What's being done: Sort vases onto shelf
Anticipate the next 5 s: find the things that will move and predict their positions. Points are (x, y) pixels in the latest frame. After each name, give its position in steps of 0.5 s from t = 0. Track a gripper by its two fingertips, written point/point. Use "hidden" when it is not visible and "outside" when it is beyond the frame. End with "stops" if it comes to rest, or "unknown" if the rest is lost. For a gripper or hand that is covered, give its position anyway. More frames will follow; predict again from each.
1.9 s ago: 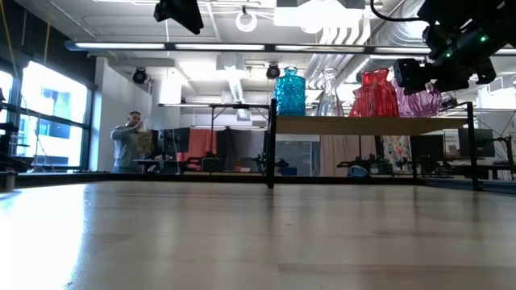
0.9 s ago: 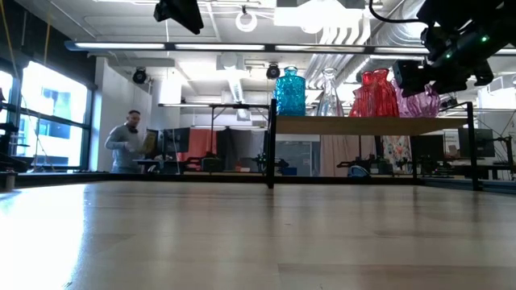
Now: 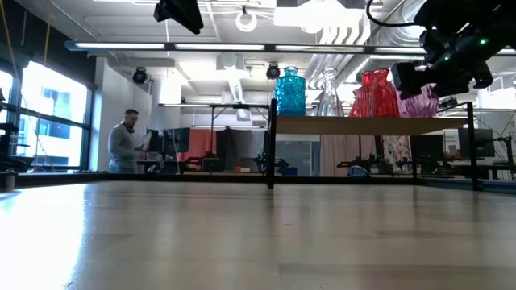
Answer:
robot's left gripper: (199, 33)/(201, 30) (199, 33)/(201, 29) (199, 33)/(201, 29) (199, 33)/(201, 29) (199, 33)/(201, 29) (200, 33)/(202, 29) (202, 33)/(205, 28) (179, 24)/(181, 17) (119, 6)/outside outside outside
robot's right gripper: (401, 98)/(424, 97) (401, 93)/(428, 93) (400, 78)/(426, 77) (399, 50)/(425, 49) (391, 12)/(412, 19) outside/(384, 7) outside/(361, 20) outside/(340, 22) outside/(338, 16) outside outside

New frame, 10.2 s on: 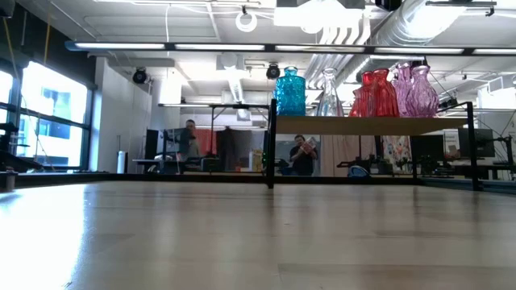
clear ribbed glass vase: hidden hidden (55, 63) (148, 70) (207, 78) (229, 63) (252, 49) (271, 38) (276, 39) (280, 39) (282, 41)
robot's left gripper: outside outside (48, 19)/(47, 18) (135, 39)/(135, 38) (194, 54)/(195, 53) (237, 33)/(237, 32) (244, 20)/(245, 19) (250, 14)/(251, 13) (262, 12)/(262, 10) (261, 15)/(262, 13) (264, 18)/(265, 16)
robot's right gripper: outside outside outside outside outside/(306, 1) outside/(286, 19) (270, 1)/(279, 31) (266, 9)/(274, 40) (261, 21)/(270, 48) (265, 24)/(274, 47) (266, 28)/(274, 48)

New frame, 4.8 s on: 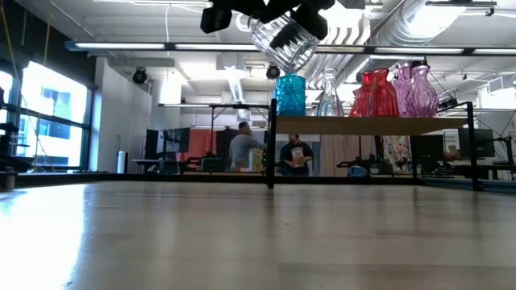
clear ribbed glass vase: (283, 39) (281, 43) (291, 39) (314, 27) (351, 10) (386, 12) (378, 45) (364, 59) (355, 70) (347, 80) (343, 88)
robot's left gripper: (262, 17)/(262, 16) (267, 22)/(270, 14) (265, 26)/(270, 15) (266, 20)/(271, 9) (264, 26)/(269, 16) (255, 35)/(260, 25) (244, 49)/(249, 42) (242, 53)/(246, 45) stops
robot's right gripper: (266, 27)/(274, 48) (266, 31)/(276, 51) (276, 38)/(286, 56) (297, 16)/(306, 32) (336, 1)/(344, 14) outside/(387, 9) (368, 38)/(381, 50) (353, 50)/(365, 63) (344, 56)/(356, 67) (332, 68)/(348, 75) (328, 79)/(348, 84)

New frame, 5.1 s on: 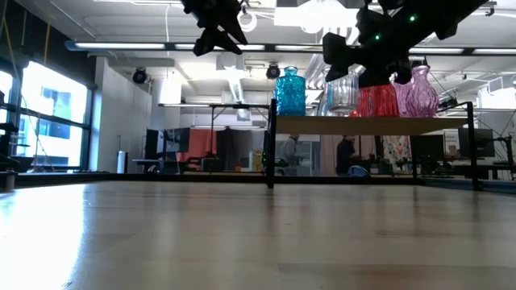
robot's right gripper: (328, 80)/(348, 85) (324, 83)/(345, 88) (323, 88)/(343, 93) (322, 90)/(342, 94) (322, 92)/(342, 96) (324, 94)/(344, 97) (324, 94)/(346, 98) (322, 94)/(345, 99) (322, 87)/(347, 93) (321, 71)/(345, 78) (328, 41)/(351, 51)

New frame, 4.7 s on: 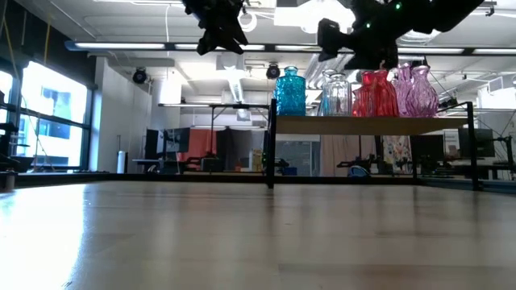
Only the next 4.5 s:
robot's left gripper: (242, 52)/(246, 46) (242, 52)/(246, 46) (244, 51)/(247, 45) (249, 48)/(252, 41) (242, 4)/outside outside outside (178, 26)/(178, 20) (177, 51)/(177, 45) (173, 75)/(173, 70)
robot's right gripper: (319, 62)/(343, 69) (336, 29)/(357, 42) (357, 7)/(377, 22) outside/(392, 12) outside/(416, 11) (402, 7)/(416, 26) (399, 14)/(409, 35) (399, 31)/(410, 51) (382, 55)/(389, 77) (380, 69)/(385, 92)

